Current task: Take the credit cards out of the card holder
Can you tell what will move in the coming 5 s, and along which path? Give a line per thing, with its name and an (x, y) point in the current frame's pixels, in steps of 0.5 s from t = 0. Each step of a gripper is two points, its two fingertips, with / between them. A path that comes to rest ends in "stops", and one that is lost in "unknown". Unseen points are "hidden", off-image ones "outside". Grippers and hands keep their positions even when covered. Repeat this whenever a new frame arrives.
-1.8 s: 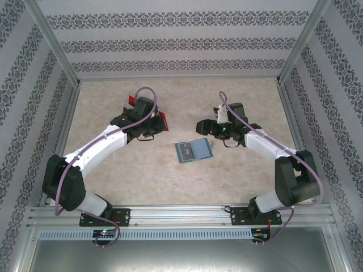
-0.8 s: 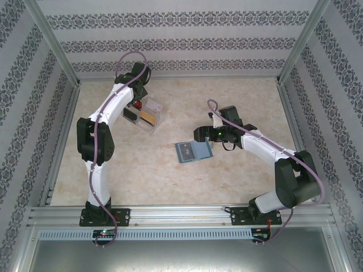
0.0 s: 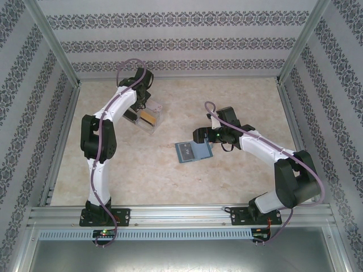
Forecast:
robot's left gripper: (138, 103)/(138, 103) (140, 104)/(141, 102) (141, 101)/(145, 97) (130, 108)/(141, 100) (119, 137)/(136, 127) (126, 135)/(143, 127) (132, 135)/(148, 127) (153, 140)/(165, 135) (174, 149)/(179, 147) (178, 149)/(182, 147) (179, 148)/(183, 146)
robot's right gripper: (195, 136)/(212, 135) (196, 137)/(212, 136) (196, 137)/(212, 136) (192, 140)/(207, 137) (184, 149)/(197, 146) (183, 151)/(195, 148) (185, 151)/(193, 149) (187, 150)/(192, 149) (190, 149)/(192, 149) stops

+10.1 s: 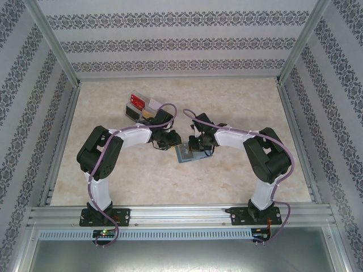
black credit card: (186, 151) (186, 151) (186, 151) (186, 151) (186, 150) (182, 150) (185, 148) (187, 148) (189, 148) (184, 147) (171, 142)
orange credit card: hidden hidden hidden hidden (185, 151) (179, 150) stops
blue card holder: (193, 150) (193, 150) (193, 150) (193, 150) (193, 150) (187, 150) stops
robot's left gripper: (176, 145)/(180, 144) (178, 144)/(182, 143) (178, 145)/(181, 144) (178, 145)/(181, 144) (182, 145)/(184, 144) (176, 143)/(178, 142) (187, 143)/(194, 138) (184, 143)/(189, 140) (181, 145)/(186, 142) (183, 147)/(187, 144) (184, 146)/(185, 146)
robot's right gripper: (191, 149)/(192, 149) (191, 149)/(192, 149) (191, 149)/(192, 149) (191, 149)/(192, 149) (190, 149)/(192, 149) (191, 145)/(198, 145) (196, 144)/(203, 145) (196, 145)/(200, 145) (192, 149)/(195, 149) stops

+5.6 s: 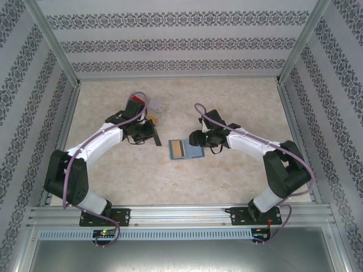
black credit card: (156, 137) (128, 121) (125, 110) (125, 110) (131, 113) (133, 114) stops
robot's left gripper: (154, 135)/(154, 135) (124, 119)/(124, 119) (127, 105)/(127, 105) (127, 107)/(127, 107) (129, 113)/(129, 113) (129, 111)/(133, 106) (121, 119)/(130, 109) (125, 146)/(140, 133) (161, 145)/(175, 139) (172, 147)/(178, 145) (172, 149)/(177, 147)
robot's right gripper: (192, 141)/(201, 142) (199, 133)/(217, 134) (204, 135)/(222, 136) (204, 135)/(222, 136) (205, 135)/(223, 136) (205, 135)/(223, 137) (199, 138)/(215, 138) (182, 147)/(190, 148) (184, 145)/(189, 146) stops

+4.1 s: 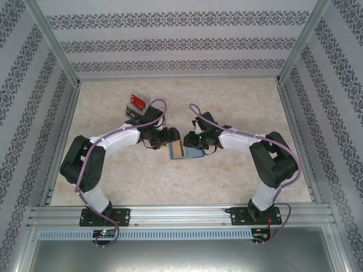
orange credit card: (178, 149) (178, 149) (178, 149) (178, 149) (180, 148) (189, 144) (188, 136) (188, 133) (182, 130) (168, 126) (154, 122)
robot's left gripper: (166, 145)/(178, 140) (172, 148)/(178, 146) (172, 149)/(177, 147) (172, 149)/(176, 147) (172, 149)/(177, 147) (171, 146)/(181, 142) (179, 141)/(188, 134) (185, 134)/(188, 130) (183, 132)/(183, 131) (153, 124)/(153, 124) (147, 117)/(147, 117)
robot's right gripper: (185, 144)/(189, 145) (184, 146)/(187, 147) (184, 147)/(186, 147) (182, 146)/(184, 147) (184, 146)/(184, 146) (194, 142)/(194, 142) (191, 133)/(192, 133) (193, 131)/(194, 131) (195, 132)/(199, 135) (200, 134)/(214, 137) (199, 138)/(214, 140)

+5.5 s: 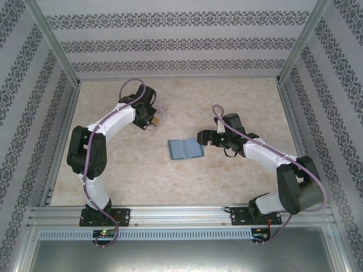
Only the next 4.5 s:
robot's left gripper: (149, 120)/(149, 120) (150, 113)/(150, 113) (147, 112)/(147, 112) (146, 113)/(146, 113) (147, 111)/(147, 111) (148, 114)/(148, 114) (150, 117)/(152, 114) (152, 113)/(155, 108) (142, 121)/(153, 111) (163, 138)/(172, 133)
robot's right gripper: (199, 138)/(215, 139) (199, 138)/(215, 140) (198, 139)/(214, 141) (198, 140)/(214, 141) (198, 141)/(213, 142) (197, 141)/(213, 142) (197, 141)/(213, 142) (197, 141)/(213, 142) (190, 142)/(205, 141) (192, 147)/(202, 147)

